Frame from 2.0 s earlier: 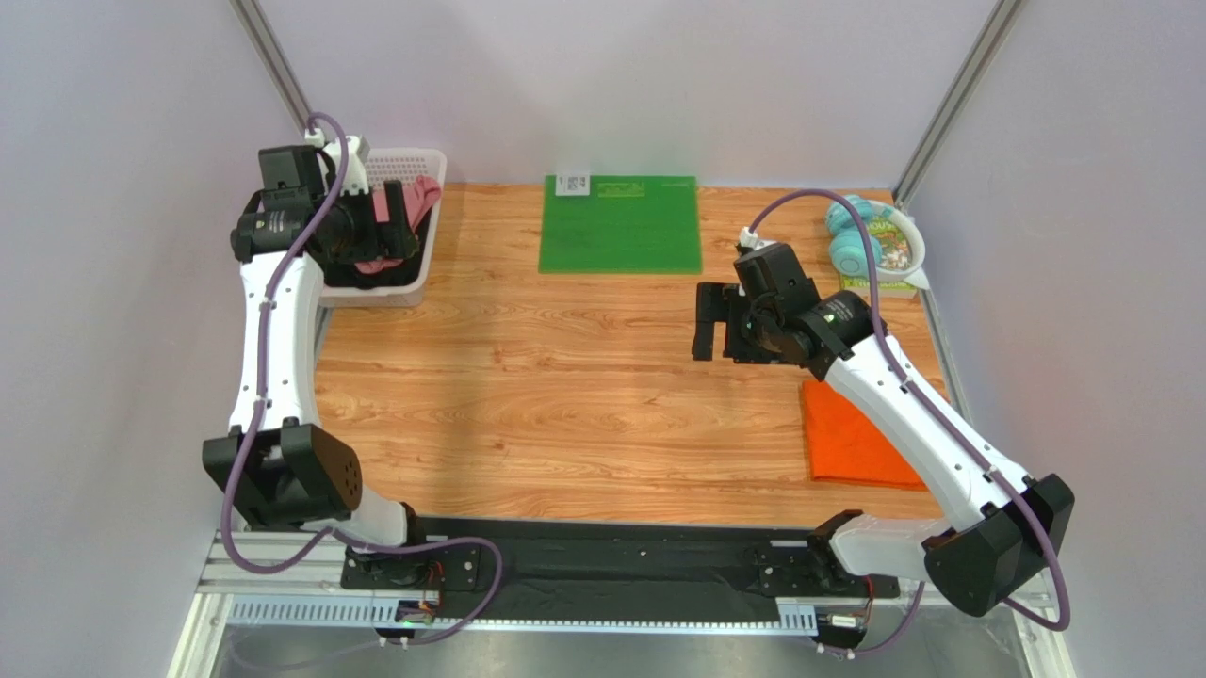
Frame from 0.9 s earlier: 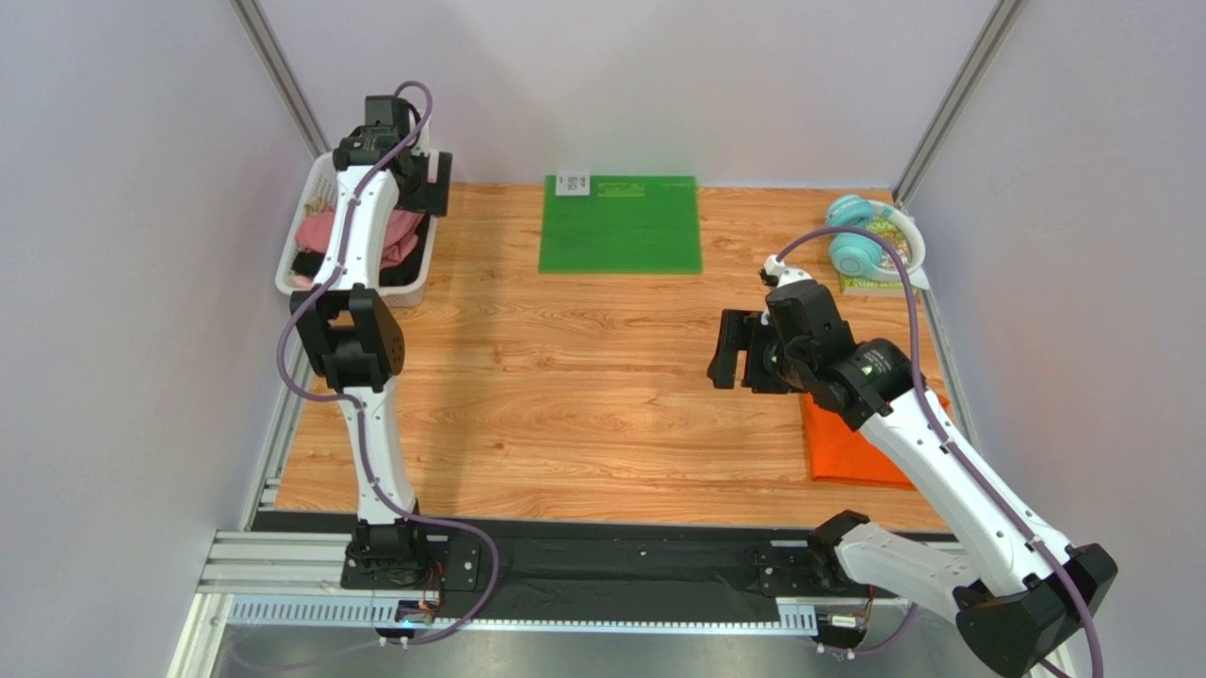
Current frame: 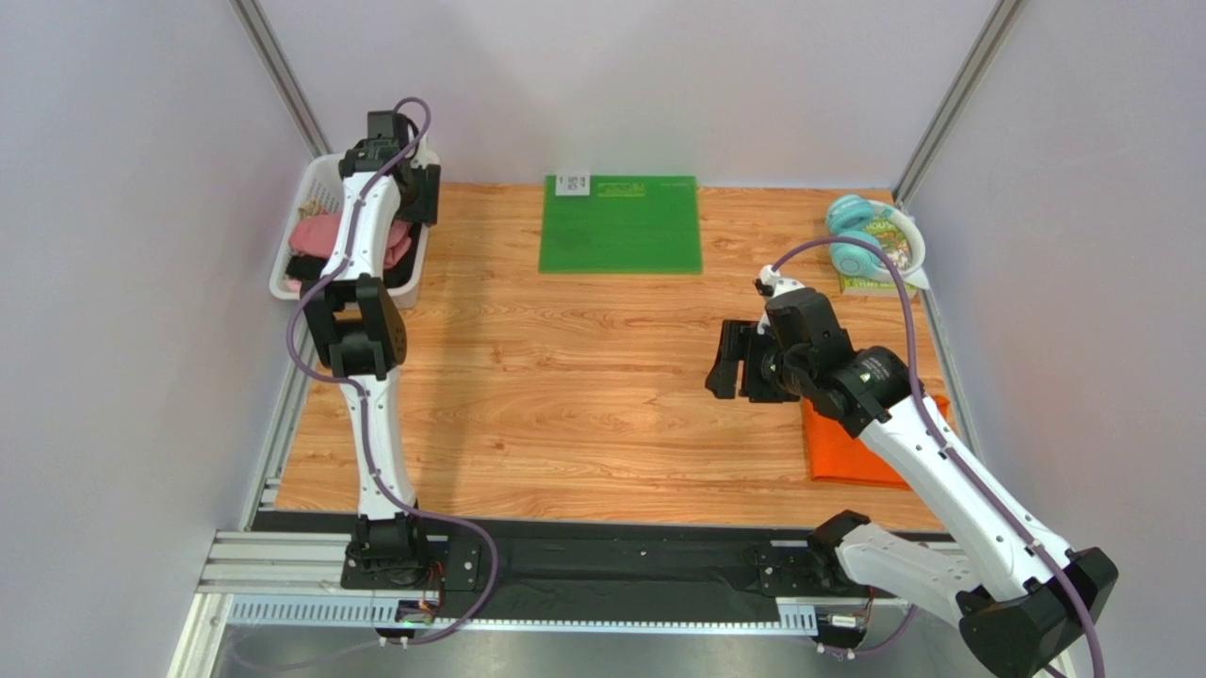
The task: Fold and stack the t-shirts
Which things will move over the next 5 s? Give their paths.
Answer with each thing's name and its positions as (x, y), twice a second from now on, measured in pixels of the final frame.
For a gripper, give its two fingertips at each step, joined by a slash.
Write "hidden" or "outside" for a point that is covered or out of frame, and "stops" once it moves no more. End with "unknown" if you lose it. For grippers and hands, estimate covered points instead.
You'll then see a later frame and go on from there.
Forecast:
pink t-shirt: (356, 235) (358, 234) (356, 235) (358, 234) (358, 234) (527, 142) (510, 277) (584, 356) (586, 375) (621, 362) (620, 376)
robot's left gripper: (393, 221)/(428, 223) (387, 207)/(420, 209) (390, 209)/(413, 212) (401, 217)/(423, 222) (414, 221)/(414, 221) (480, 106)/(480, 106) (515, 203)/(515, 203) (579, 285)/(579, 285) (595, 341)/(595, 341) (624, 323)/(624, 323) (629, 330)/(629, 330)
robot's right gripper: (708, 384)/(747, 385) (709, 391)/(747, 392) (709, 391)/(747, 392) (706, 390)/(745, 391) (712, 392)/(742, 393) (716, 395)/(745, 396) (728, 402)/(755, 402) (734, 406)/(760, 407) (733, 408)/(758, 408) (663, 469)/(686, 456) (648, 446)/(687, 425)

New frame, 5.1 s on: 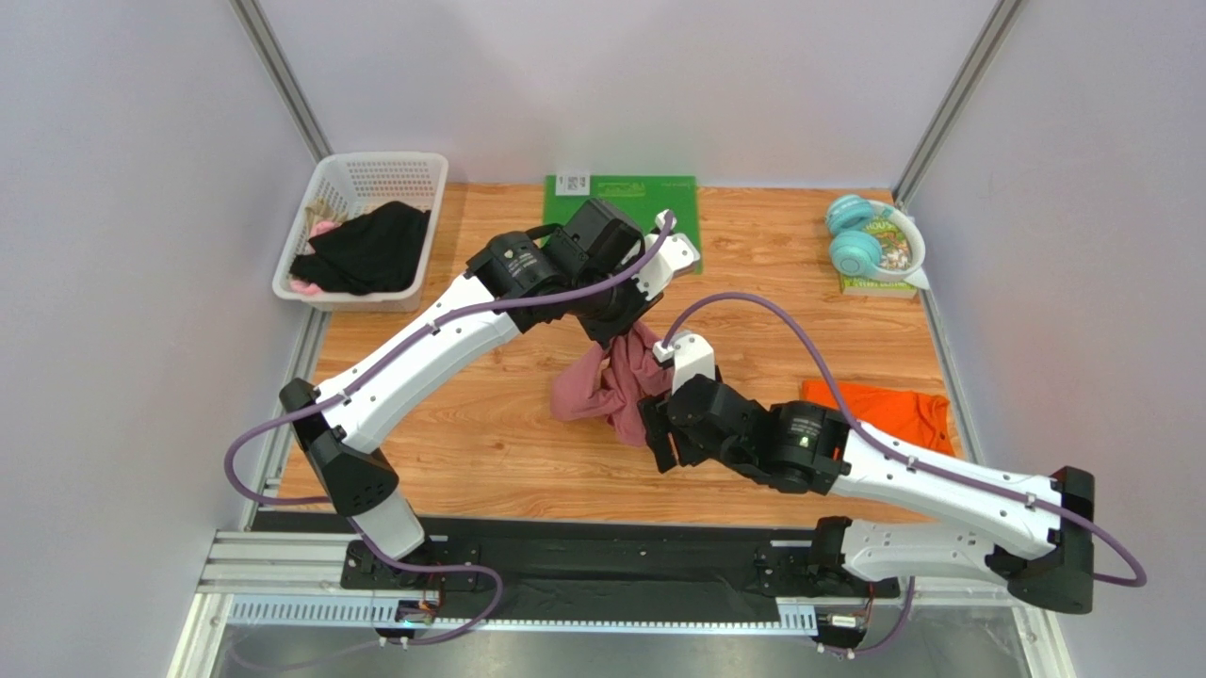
pink t-shirt: (618, 379) (629, 358) (628, 362) (629, 363) (646, 381) (659, 406) (681, 410) (686, 420) (686, 422) (678, 395) (664, 344)
robot's left gripper: (629, 330)/(629, 330) (636, 312)/(636, 312) (637, 319)/(637, 319) (637, 320)/(637, 320) (617, 300)/(621, 306) (560, 331)/(587, 370) (564, 432)/(579, 466) (585, 445)/(605, 477) (609, 462)/(622, 483) (605, 402)/(605, 402) (494, 327)/(494, 327)
robot's right gripper: (649, 441)/(687, 420) (641, 452)/(673, 430) (636, 425)/(671, 401) (646, 405)/(646, 405) (688, 350)/(688, 350) (699, 352)/(699, 352) (746, 343)/(746, 343) (741, 351)/(741, 351) (743, 351)/(743, 351) (758, 345)/(758, 345) (819, 325)/(819, 325)

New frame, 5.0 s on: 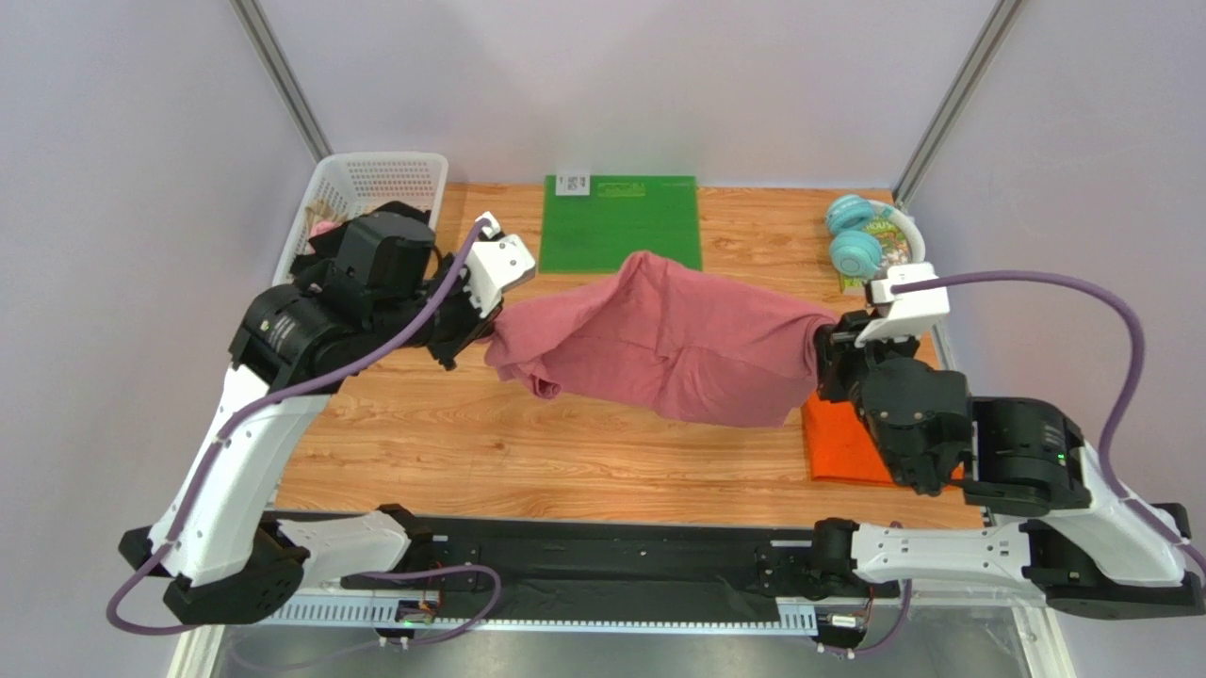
pink t-shirt: (663, 343) (663, 421) (649, 406) (639, 394) stops
robot's left gripper: (494, 327)/(494, 327) (477, 410)/(478, 412) (454, 425)/(455, 427) (445, 320)/(479, 359) (508, 399)/(526, 446) (489, 403)/(511, 445) (490, 402)/(513, 441) (480, 415)/(502, 453) (472, 444)/(487, 477) (478, 442)/(489, 468) (480, 426)/(491, 450)
robot's right gripper: (819, 325)/(819, 325) (798, 367)/(798, 367) (791, 394)/(791, 394) (747, 306)/(767, 309) (751, 338)/(778, 342) (764, 396)/(792, 403) (767, 430)/(792, 439) (761, 431)/(785, 439) (759, 425)/(782, 433) stops

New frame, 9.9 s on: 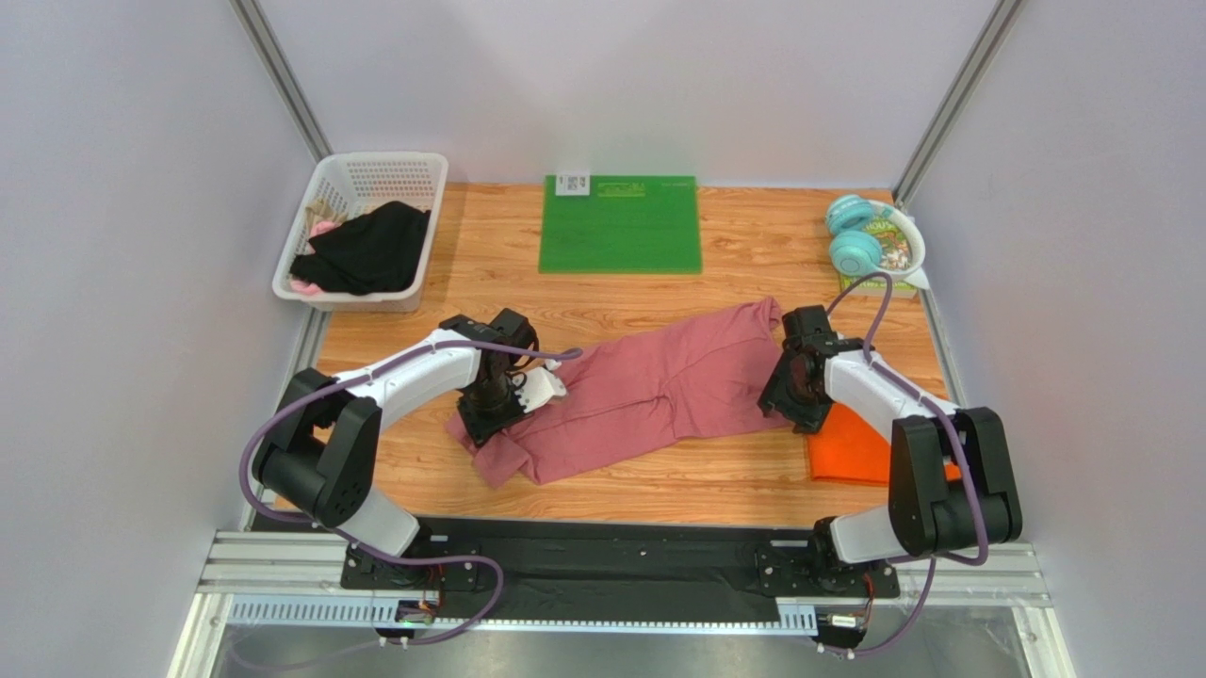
pink t-shirt: (639, 395) (639, 395) (630, 394) (611, 396) (605, 399) (647, 437) (667, 493) (628, 416) (608, 360) (614, 337) (611, 342)
robot's left gripper: (480, 446)/(480, 446) (479, 447)/(479, 447) (480, 431)/(480, 431) (470, 335)/(470, 335) (375, 241)/(375, 241) (192, 279)/(192, 279) (356, 298)/(356, 298) (443, 254)/(443, 254) (444, 200)/(444, 200) (451, 227)/(451, 227) (450, 219)/(450, 219)
robot's right gripper: (768, 414)/(794, 427) (773, 411)/(778, 414) (775, 401)/(775, 401) (811, 351)/(811, 351) (893, 326)/(893, 326) (1082, 462)/(1082, 462) (944, 283)/(944, 283) (811, 216)/(811, 216) (766, 167)/(766, 167) (766, 136)/(766, 136) (752, 166)/(752, 166)

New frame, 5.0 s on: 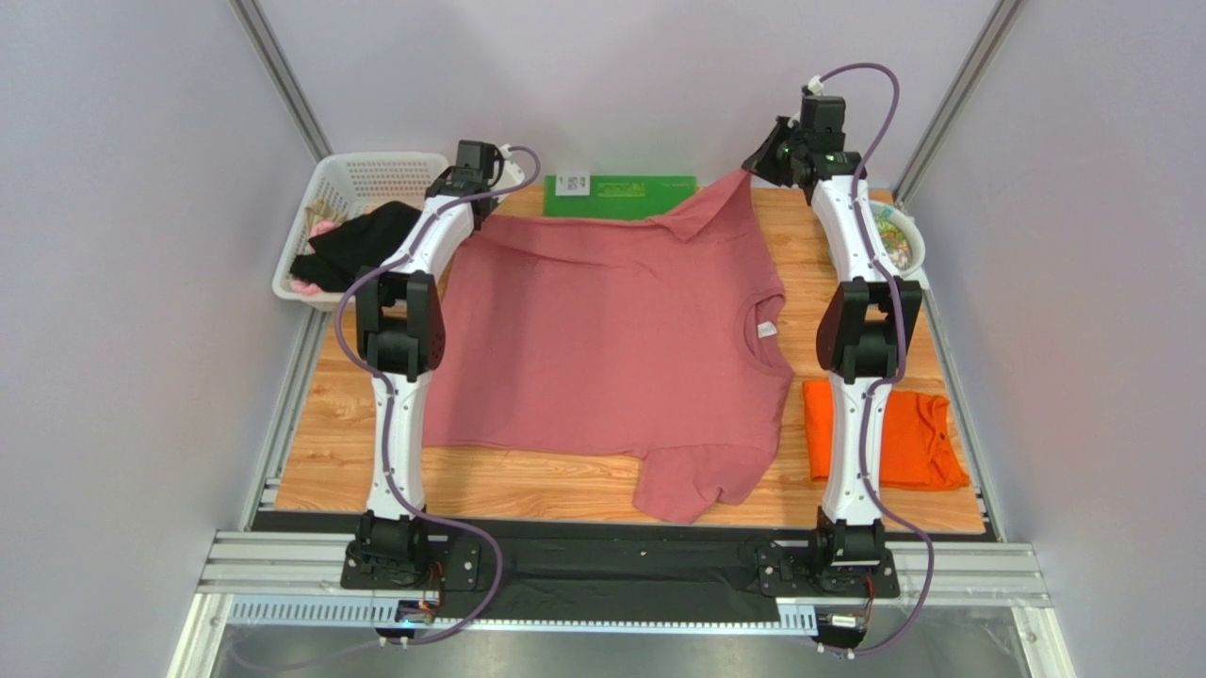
pink t-shirt: (610, 343) (610, 331) (610, 335) (609, 339) (607, 345) (607, 358) (608, 370) (607, 380) stops
robot's left gripper: (450, 220)/(450, 220) (449, 203)/(449, 203) (449, 215)/(449, 215) (440, 215)/(440, 215) (438, 235)/(438, 235) (433, 244)/(433, 244) (428, 263)/(428, 263) (429, 345)/(429, 345) (437, 269)/(459, 291) (472, 289)/(484, 301) (470, 297)/(480, 307)
robot's right gripper: (751, 167)/(751, 167) (765, 148)/(765, 148) (763, 149)/(763, 149) (764, 173)/(764, 173) (777, 179)/(777, 179) (781, 228)/(781, 228) (791, 261)/(791, 261) (766, 349)/(771, 351) (760, 310)/(781, 321) (741, 257)/(759, 266) (729, 272)/(743, 281)

